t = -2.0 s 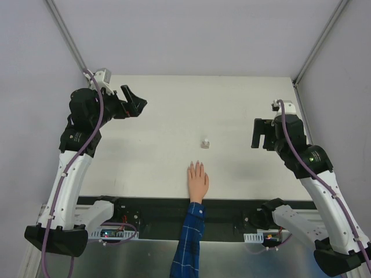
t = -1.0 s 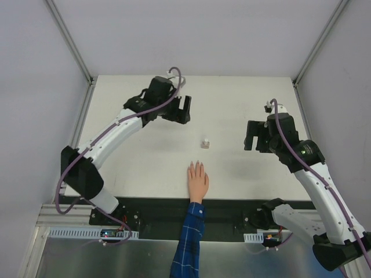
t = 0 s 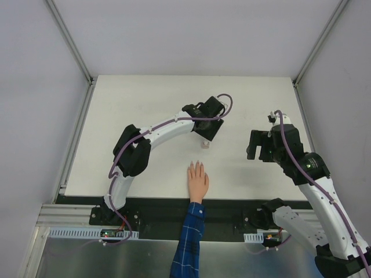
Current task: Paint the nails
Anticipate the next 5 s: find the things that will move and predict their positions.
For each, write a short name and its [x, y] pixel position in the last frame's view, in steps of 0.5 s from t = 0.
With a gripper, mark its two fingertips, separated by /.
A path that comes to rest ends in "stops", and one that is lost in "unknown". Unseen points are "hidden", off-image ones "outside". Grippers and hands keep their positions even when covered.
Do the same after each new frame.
robot's left gripper: [203, 134]/[211, 139] [204, 138]/[211, 143] [204, 139]/[210, 143] [206, 142]/[208, 143] [207, 134]/[209, 135] [205, 144]/[206, 145] [206, 146]/[208, 146] [207, 146]/[208, 146] [205, 145]/[207, 145] [202, 138]/[204, 137] [181, 132]/[198, 127]
robot's right gripper: [248, 150]/[271, 151] [248, 150]/[271, 151] [248, 151]/[271, 152] [244, 153]/[266, 152] [218, 159]/[230, 148] [207, 159]/[213, 147] [204, 155]/[206, 149] [204, 156]/[206, 151] [203, 155]/[205, 151] [206, 143]/[209, 140] [209, 141]/[212, 138]

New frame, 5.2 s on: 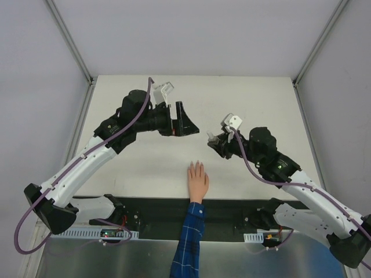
glass nail polish bottle: [213, 141] [209, 150] [211, 149] [211, 147] [211, 144] [213, 139] [220, 128] [225, 132] [222, 145] [218, 144] [215, 143]
white polish cap with brush: [210, 135] [206, 144] [208, 143] [209, 140] [209, 137] [210, 134] hidden hidden [219, 139] [216, 138] [212, 136]
robot's left gripper: [184, 130]/[199, 131] [202, 132]/[201, 145] [208, 136]/[205, 147] [210, 135]/[206, 145] [212, 135]/[210, 142] [214, 132]/[214, 134] [218, 115]/[220, 116] [212, 120]/[228, 123] [208, 126]/[214, 140] [210, 129]/[208, 148] [214, 129]/[212, 144]
robot's right gripper: [208, 143]/[211, 139] [203, 156]/[203, 152] [205, 155]/[205, 150] [205, 154]/[205, 149] [205, 151]/[205, 146] [206, 145]/[207, 140] [213, 124]/[218, 121] [220, 130]/[224, 127] [215, 148]/[218, 144] [209, 150]/[209, 146] [207, 150]/[207, 146]

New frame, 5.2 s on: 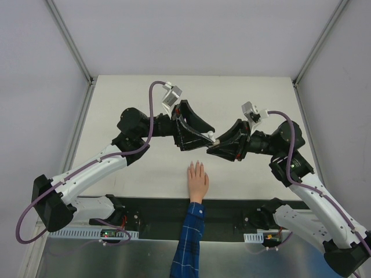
glass nail polish bottle: [213, 143] [213, 142] [219, 132] [220, 129] [214, 133] [207, 139] [206, 140] [209, 134] [212, 132] [211, 138] [206, 145]
white polish cap with brush: [211, 136] [211, 133] hidden hidden hidden [203, 132] [203, 131] hidden hidden hidden [203, 140]
robot's left gripper: [215, 130]/[213, 141] [217, 128]/[216, 134] [222, 120]/[224, 121] [217, 115]/[220, 116] [186, 114]/[201, 120] [202, 126]/[204, 138] [206, 131]/[206, 136] [208, 127]/[209, 128] [210, 122]/[212, 122] [197, 124]/[215, 128] [202, 126]/[206, 137]
robot's right gripper: [207, 149]/[207, 145] [207, 147]/[207, 143] [210, 134]/[214, 131] [212, 128]/[217, 126] [206, 139]/[209, 135] [199, 145]/[200, 142] [199, 145]/[200, 141] [199, 141]/[201, 137] [208, 133]/[213, 130] [206, 139]/[209, 136] [200, 150]/[201, 146]

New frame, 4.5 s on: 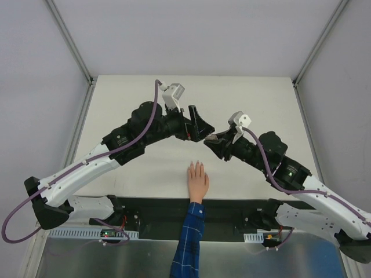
glass nail polish bottle: [211, 138] [206, 145] [207, 142] [208, 137] hidden [194, 139] [199, 142] [200, 141] [203, 133] [206, 130] [210, 135]
white polish cap with brush: hidden [203, 140] [204, 134] hidden hidden [191, 133] [196, 135] [198, 134] hidden hidden [208, 129]
robot's left gripper: [196, 123]/[214, 128] [203, 126]/[206, 138] [207, 134]/[207, 141] [210, 129]/[211, 129] [203, 121]/[219, 128] [175, 112]/[189, 126] [193, 129]/[195, 141] [201, 133]/[201, 134] [200, 121]/[201, 121] [196, 119]/[209, 120] [185, 118]/[197, 128]
robot's right gripper: [205, 140]/[208, 137] [200, 150]/[201, 146] [201, 147]/[201, 143] [201, 138]/[204, 135] [200, 134]/[204, 131] [191, 140]/[192, 136] [194, 149]/[193, 145] [195, 149]/[194, 145] [195, 133]/[200, 130] [199, 134]/[203, 130] [203, 141]/[206, 137]

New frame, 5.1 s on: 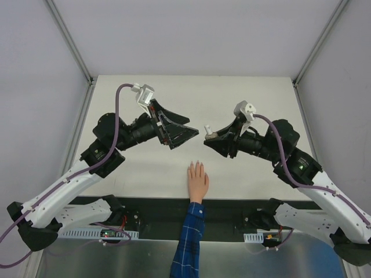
glass nail polish bottle: [211, 136] [207, 142] [206, 138] [204, 134] [203, 132] [201, 139] [200, 142] [201, 138] [205, 136] [207, 136] [201, 146]
white polish cap with brush: [208, 129] [203, 134] [203, 132] hidden hidden hidden [197, 134] [200, 131] [205, 129] [206, 129] [199, 139]
robot's left gripper: [190, 119]/[198, 130] [204, 128]/[204, 139] [207, 131]/[208, 136] [206, 125]/[207, 125] [196, 121]/[208, 123] [188, 120]/[195, 129] [201, 130]/[200, 137] [203, 128]/[203, 129] [209, 122]/[210, 123] [200, 125]/[212, 133] [195, 124]/[206, 133]
robot's right gripper: [205, 141]/[207, 137] [200, 149]/[201, 144] [201, 145]/[202, 141] [199, 135]/[203, 132] [195, 136]/[199, 132] [193, 144]/[194, 140] [194, 149]/[194, 144] [194, 145]/[195, 141] [200, 136]/[204, 133] [200, 137]/[204, 133] [193, 152]/[195, 147]

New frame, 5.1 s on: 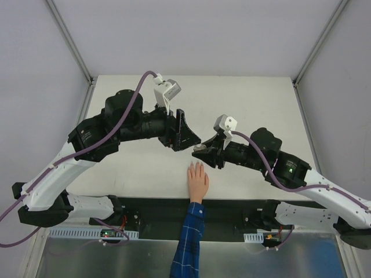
glass nail polish bottle: [199, 148] [197, 149] [197, 149] [197, 149] [197, 149] [196, 148] [196, 148] [195, 148] [195, 148] [196, 147] [207, 141]
white polish cap with brush: [198, 142] hidden hidden hidden hidden [191, 140] [190, 139] [189, 138] [187, 136] [185, 135] [181, 132]
robot's left gripper: [190, 132]/[201, 140] [189, 138]/[198, 145] [194, 139]/[198, 142] [196, 140]/[198, 142] [194, 138]/[196, 139] [193, 137]/[195, 138] [193, 136]/[194, 137] [191, 135]/[192, 136] [188, 133]/[190, 134] [187, 132]/[189, 133] [178, 128]/[180, 129]
robot's right gripper: [193, 152]/[195, 147] [191, 154]/[192, 149] [190, 154]/[192, 149] [191, 153]/[193, 148] [191, 153]/[193, 148] [190, 153]/[192, 148] [189, 153]/[192, 149] [189, 154]/[191, 149] [188, 153]/[190, 149] [189, 153]/[191, 148] [213, 137]/[217, 134]

